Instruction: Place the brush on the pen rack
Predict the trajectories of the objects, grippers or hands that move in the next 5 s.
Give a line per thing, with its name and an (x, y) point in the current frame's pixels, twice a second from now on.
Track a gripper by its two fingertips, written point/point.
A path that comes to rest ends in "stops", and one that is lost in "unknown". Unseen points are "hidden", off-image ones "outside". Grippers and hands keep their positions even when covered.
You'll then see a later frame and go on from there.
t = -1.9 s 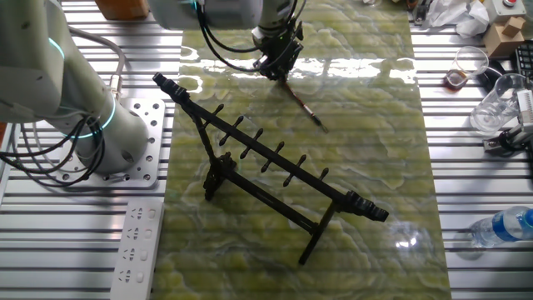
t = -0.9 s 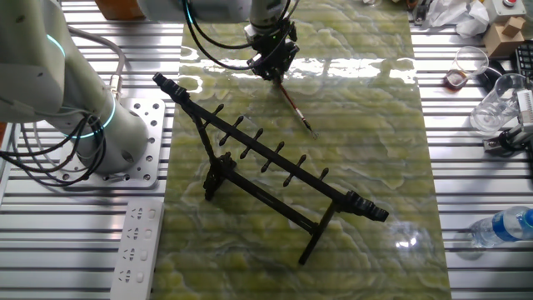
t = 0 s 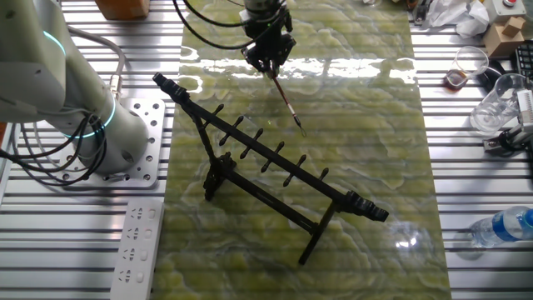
brown calligraphy brush: (285, 97) (281, 96) (279, 92) (276, 90) (273, 87) (272, 86) (272, 86) (270, 85) (266, 84) (264, 83) (262, 80)
gripper: (272, 77)/(274, 76) (271, 75)/(273, 75) (269, 72)/(271, 71) (266, 71)/(269, 70) (266, 70)/(268, 70) (266, 70)/(268, 69) (266, 70)/(268, 70) (267, 71)/(270, 70) (266, 71)/(268, 71) stops

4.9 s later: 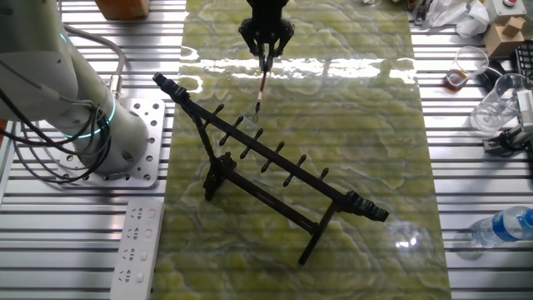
brown calligraphy brush: (263, 82) (258, 76) (255, 72) (252, 67) (250, 67) (246, 67) (243, 68) (240, 66) stops
gripper: (265, 69)/(267, 69) (261, 64)/(264, 64) (257, 60)/(259, 60) (255, 56)/(257, 56) (253, 54)/(256, 54) (250, 53)/(253, 53) stops

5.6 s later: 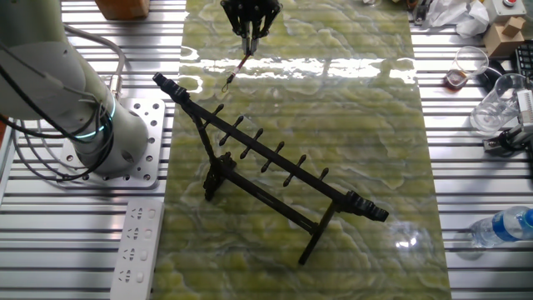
brown calligraphy brush: (241, 64) (244, 64) (246, 65) (248, 65) (250, 66) (252, 66) (252, 66) (251, 68) (248, 72) stops

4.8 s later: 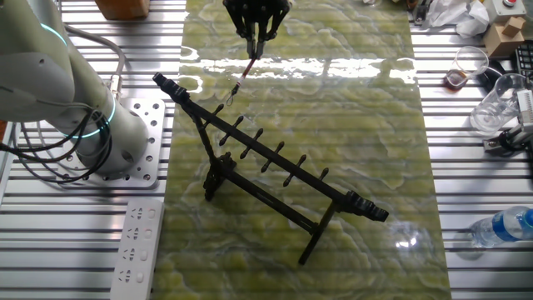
brown calligraphy brush: (247, 69) (248, 71) (249, 65) (249, 61) (250, 64) (252, 69) (253, 73) (253, 78) (254, 78) (255, 84) (255, 86)
gripper: (256, 56)/(259, 57) (254, 59)/(256, 59) (254, 53)/(257, 53) (255, 50)/(258, 50) (256, 53)/(259, 53) (257, 58)/(260, 58) (258, 63)/(261, 63) (259, 65)/(262, 66) (259, 67)/(262, 67) (259, 73)/(262, 73) (260, 75)/(263, 75)

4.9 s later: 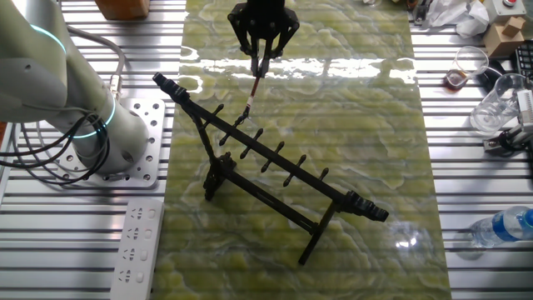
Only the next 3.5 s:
brown calligraphy brush: (255, 86) (257, 89) (257, 89) (254, 118) (252, 148) (248, 157) (244, 154) (239, 150)
gripper: (260, 74)/(263, 75) (260, 79)/(263, 80) (260, 79)/(263, 79) (253, 78)/(271, 80) (252, 76)/(273, 79) (259, 78)/(264, 79) (262, 74)/(262, 74) (262, 64)/(262, 64)

